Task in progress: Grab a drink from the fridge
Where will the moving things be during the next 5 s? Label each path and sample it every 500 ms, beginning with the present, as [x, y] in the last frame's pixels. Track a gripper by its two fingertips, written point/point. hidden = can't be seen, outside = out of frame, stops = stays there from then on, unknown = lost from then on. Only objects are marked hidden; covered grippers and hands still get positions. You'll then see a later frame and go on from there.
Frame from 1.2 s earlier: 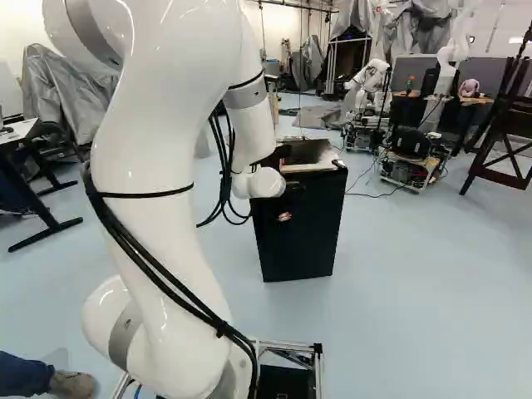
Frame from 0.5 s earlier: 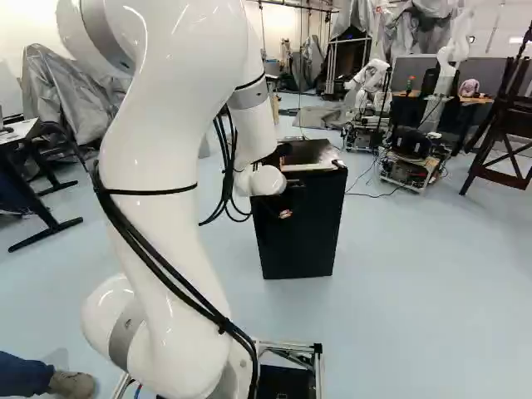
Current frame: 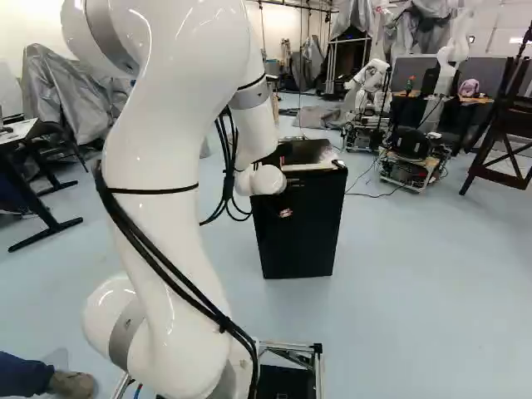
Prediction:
black two-finger gripper: [278, 177]/[305, 183] [275, 176]/[303, 182] [273, 176]/[302, 180] [269, 172]/[299, 176] [265, 164]/[296, 166] [264, 158]/[292, 160] [265, 153]/[292, 155] [266, 151]/[293, 152] [267, 152]/[291, 154] [268, 151]/[283, 153] [267, 146]/[282, 148]

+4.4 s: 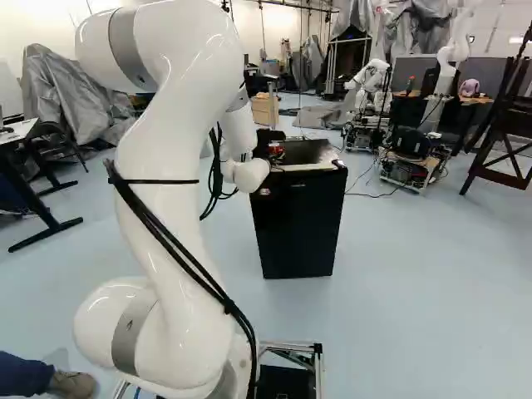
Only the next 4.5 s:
red soda can: [275, 154] [274, 148] [273, 144] [270, 145] [267, 147] [264, 150] [256, 163] [251, 174] [247, 184] [244, 190]
black two-finger gripper: [269, 152]/[283, 154] [268, 147]/[283, 149] [266, 143]/[281, 145] [264, 144]/[279, 146] [261, 145]/[277, 147] [257, 149]/[274, 150] [249, 161]/[267, 162] [243, 172]/[262, 173] [239, 182]/[258, 183] [236, 188]/[256, 190]

